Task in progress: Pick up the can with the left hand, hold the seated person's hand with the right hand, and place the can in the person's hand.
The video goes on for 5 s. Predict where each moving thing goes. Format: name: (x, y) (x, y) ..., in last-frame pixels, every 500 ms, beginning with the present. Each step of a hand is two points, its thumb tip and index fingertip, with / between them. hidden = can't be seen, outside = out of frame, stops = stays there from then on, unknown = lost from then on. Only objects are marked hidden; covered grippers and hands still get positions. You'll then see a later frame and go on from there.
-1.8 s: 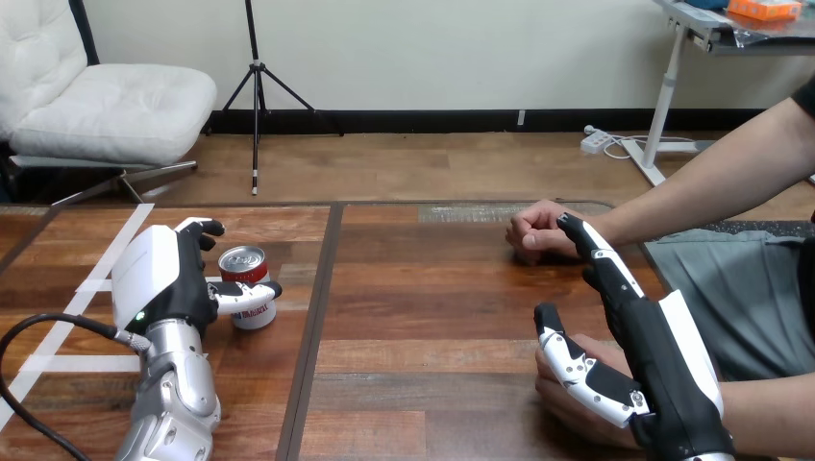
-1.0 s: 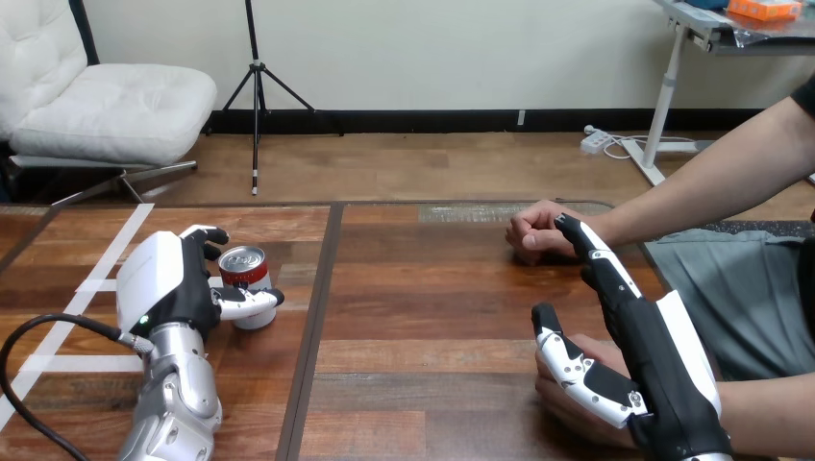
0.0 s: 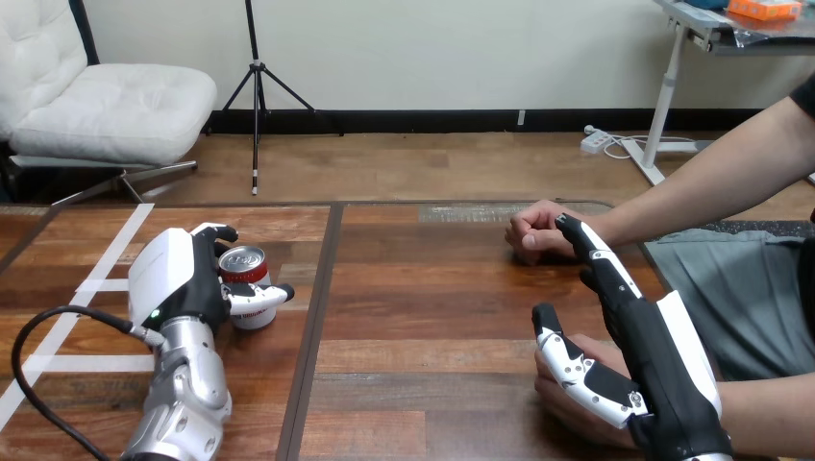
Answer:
red and white can: (248, 288) (248, 288) (248, 288) (248, 288) (260, 292) (269, 298) (272, 301) stops
left robot hand: (292, 292)/(236, 237) (294, 290)/(234, 236) (295, 289)/(232, 234) (293, 290)/(237, 235) (298, 287)/(251, 240) (306, 282)/(266, 244) (308, 282)/(269, 247) (308, 283)/(269, 247) (308, 282)/(269, 247) (307, 278)/(268, 242) (308, 263)/(268, 228)

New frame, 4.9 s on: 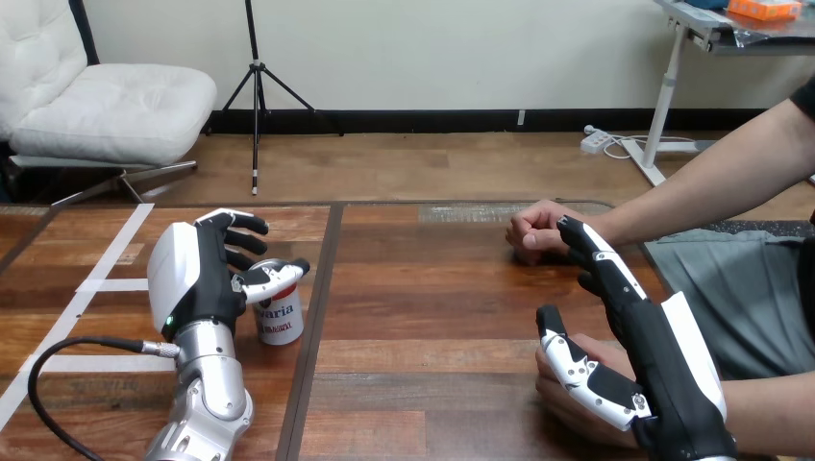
left robot hand: (307, 265)/(267, 229) (310, 258)/(271, 225) (314, 251)/(276, 221) (323, 259)/(285, 220) (329, 288)/(280, 227) (325, 300)/(273, 234) (322, 305)/(269, 237) (320, 303)/(270, 238) (321, 297)/(275, 241) (326, 295)/(281, 245) (329, 280)/(274, 232)

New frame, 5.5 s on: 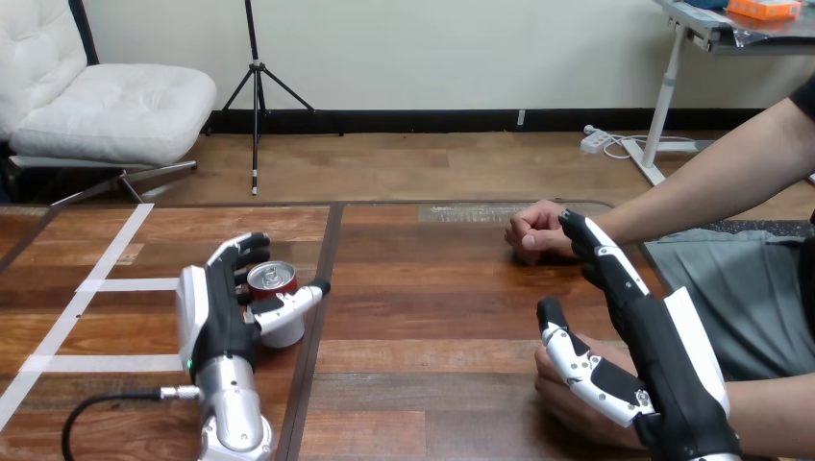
red and white can: (276, 304) (276, 306) (276, 307) (275, 309) (273, 314) (270, 320) stops
left robot hand: (327, 285)/(267, 239) (330, 292)/(271, 247) (332, 298)/(275, 252) (330, 295)/(277, 253) (320, 286)/(274, 254) (311, 276)/(271, 255) (307, 274)/(270, 257) (307, 274)/(271, 257) (309, 273)/(274, 255) (312, 271)/(277, 253) (315, 270)/(280, 251)

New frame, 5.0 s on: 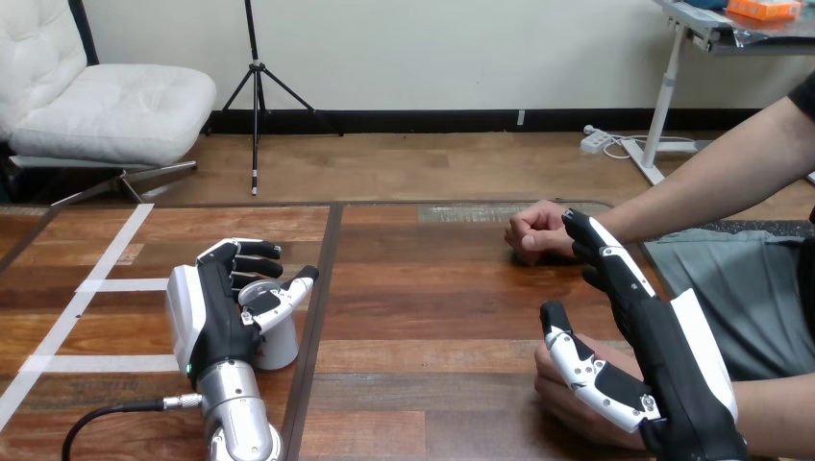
left robot hand: (315, 270)/(280, 251) (315, 262)/(279, 242) (315, 257)/(278, 236) (319, 265)/(276, 236) (322, 273)/(273, 236) (323, 284)/(270, 239) (316, 312)/(264, 258) (309, 330)/(261, 269) (306, 330)/(262, 269) (307, 327)/(266, 273) (308, 325)/(271, 278)

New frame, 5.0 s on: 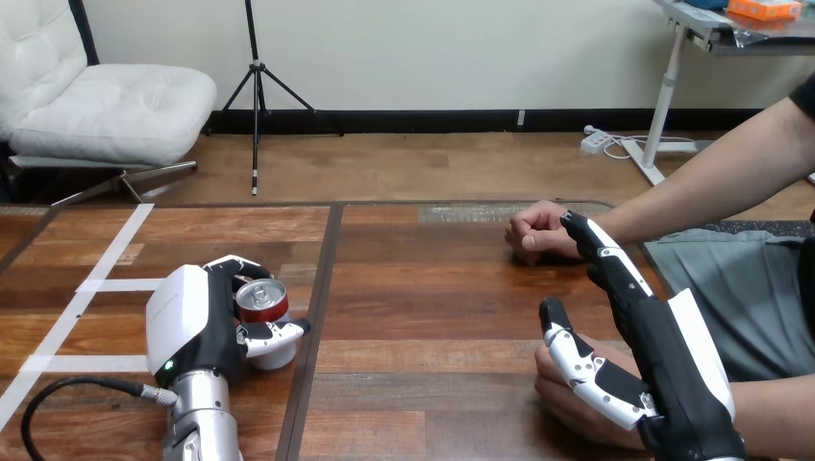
red and white can: (267, 323) (268, 324) (269, 325) (270, 326) (271, 326) (273, 325) (282, 316) (291, 295) (301, 278) (316, 274) (340, 275)
left robot hand: (308, 325)/(271, 278) (309, 325)/(272, 279) (311, 325)/(274, 280) (313, 325)/(276, 280) (313, 325)/(277, 280) (316, 324)/(279, 278) (323, 315)/(286, 267) (335, 297)/(297, 247) (346, 280)/(308, 229) (362, 279)/(325, 224) (386, 285)/(350, 225)

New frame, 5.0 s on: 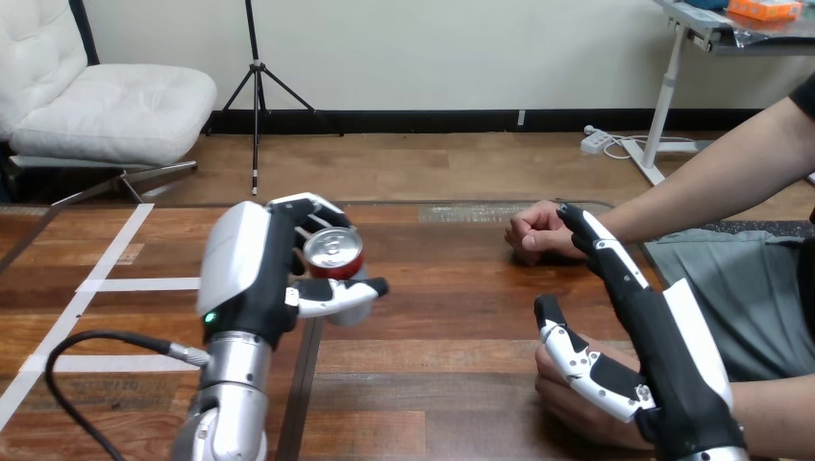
red and white can: (340, 275) (358, 278) (362, 278) (367, 278) stops
left robot hand: (386, 285)/(350, 225) (406, 289)/(372, 227) (410, 289)/(377, 228) (414, 289)/(382, 229) stops
right robot hand: (542, 299)/(558, 206) (540, 325)/(573, 213) (563, 365)/(586, 230) (587, 406)/(599, 247) (615, 437)/(606, 276) (649, 454)/(606, 325) (671, 459)/(618, 348) (686, 459)/(637, 356) (701, 459)/(656, 364) (707, 459)/(666, 359) (707, 459)/(670, 348)

